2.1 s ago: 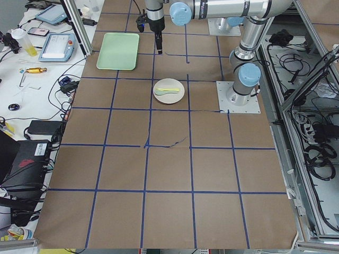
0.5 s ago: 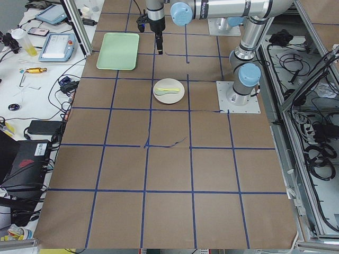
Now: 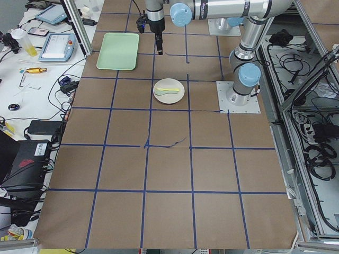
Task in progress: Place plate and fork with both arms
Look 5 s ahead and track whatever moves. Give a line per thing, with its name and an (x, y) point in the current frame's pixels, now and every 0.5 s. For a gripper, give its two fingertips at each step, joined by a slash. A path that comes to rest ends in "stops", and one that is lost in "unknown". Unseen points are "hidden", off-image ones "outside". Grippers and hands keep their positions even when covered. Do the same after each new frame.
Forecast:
white round plate: (169, 91) (169, 91) (169, 91) (169, 91) (169, 91) (169, 91) (169, 91) (169, 91) (167, 90) (165, 88) (161, 82)
yellow plastic fork: (168, 89) (168, 89) (168, 89) (168, 89) (168, 89) (168, 89) (168, 89) (168, 89) (166, 89) (164, 88) (160, 82)
pale green spoon: (167, 93) (167, 93) (167, 93) (167, 93) (167, 93) (167, 93) (167, 93) (167, 93) (165, 92) (164, 91) (161, 85)
robot's left gripper: (161, 55)/(160, 45) (160, 55)/(159, 45) (159, 58)/(158, 47) (160, 73)/(158, 62) (160, 93)/(158, 81) (160, 101)/(160, 89) (161, 103)/(161, 91) (162, 106)/(163, 95) (163, 106)/(164, 99) (162, 101)/(162, 101) (159, 98)/(159, 97)

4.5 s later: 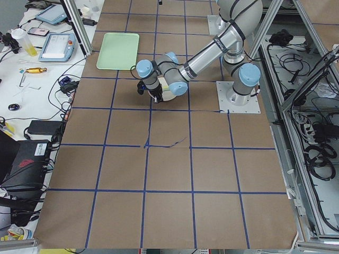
white round plate: (165, 88) (161, 82) (157, 76) (148, 63) (138, 57) (129, 53) (123, 50) (120, 49) stops
yellow plastic fork: (164, 88) (160, 82) (156, 76) hidden hidden hidden hidden hidden hidden hidden hidden
pale green spoon: (164, 91) (161, 84) (157, 78) hidden hidden hidden hidden hidden hidden hidden hidden
robot's left gripper: (162, 101)/(162, 101) (159, 98)/(159, 97) (153, 90)/(153, 89) (144, 75)/(144, 74) (134, 68)/(134, 67) (125, 64)/(125, 63) (120, 60)/(120, 60) (118, 58)/(118, 58) (118, 58)/(118, 57) (120, 59)/(120, 56) (119, 60)/(120, 51)

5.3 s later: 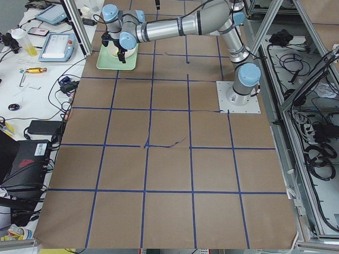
robot's left gripper: (125, 63)/(126, 53) (140, 71)/(139, 60) (149, 78)/(148, 67) (152, 79)/(151, 68) (155, 80)/(154, 69) (156, 80)/(155, 69) (156, 80)/(155, 69) (156, 81)/(155, 71) (157, 82)/(156, 71) stops
robot's right gripper: (158, 10)/(157, 2) (151, 17)/(149, 9) (147, 20)/(143, 12) (141, 25)/(137, 18) (132, 32)/(129, 27) (122, 37)/(118, 32) (118, 43)/(114, 38) (118, 46)/(115, 42) (119, 49)/(115, 44) (118, 49)/(115, 46) (118, 47)/(118, 47)

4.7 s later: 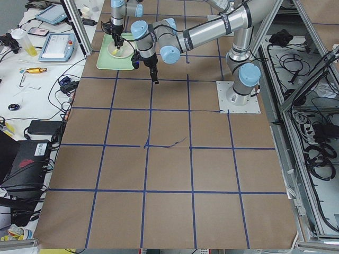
yellow plastic fork: (119, 49) (119, 49) (119, 48) (120, 48) (119, 46) (118, 44) stops

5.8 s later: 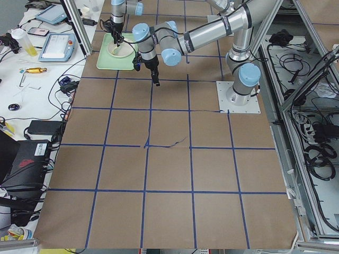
yellow plastic fork: (118, 44) (118, 44) (118, 44) (119, 43) (119, 38) (119, 33) (120, 27) (123, 34) (123, 36) stops
robot's right gripper: (118, 47)/(115, 44) (119, 47)/(116, 44) (121, 48)/(118, 44) (121, 47)/(119, 46) (125, 45)/(123, 44) (124, 39)/(123, 37) (123, 28)/(123, 27) (128, 34)/(129, 33) (127, 37)/(127, 36) (126, 34)/(127, 30) (138, 16)/(139, 8)

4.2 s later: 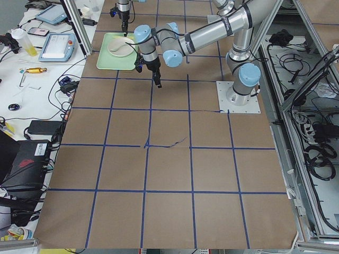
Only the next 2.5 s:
robot's left gripper: (160, 88)/(159, 78) (159, 84)/(158, 75) (157, 74)/(156, 64) (153, 63)/(152, 53) (152, 60)/(151, 48) (153, 61)/(152, 49)
robot's right gripper: (125, 37)/(126, 35) (132, 25)/(133, 19) (145, 7)/outside outside outside outside

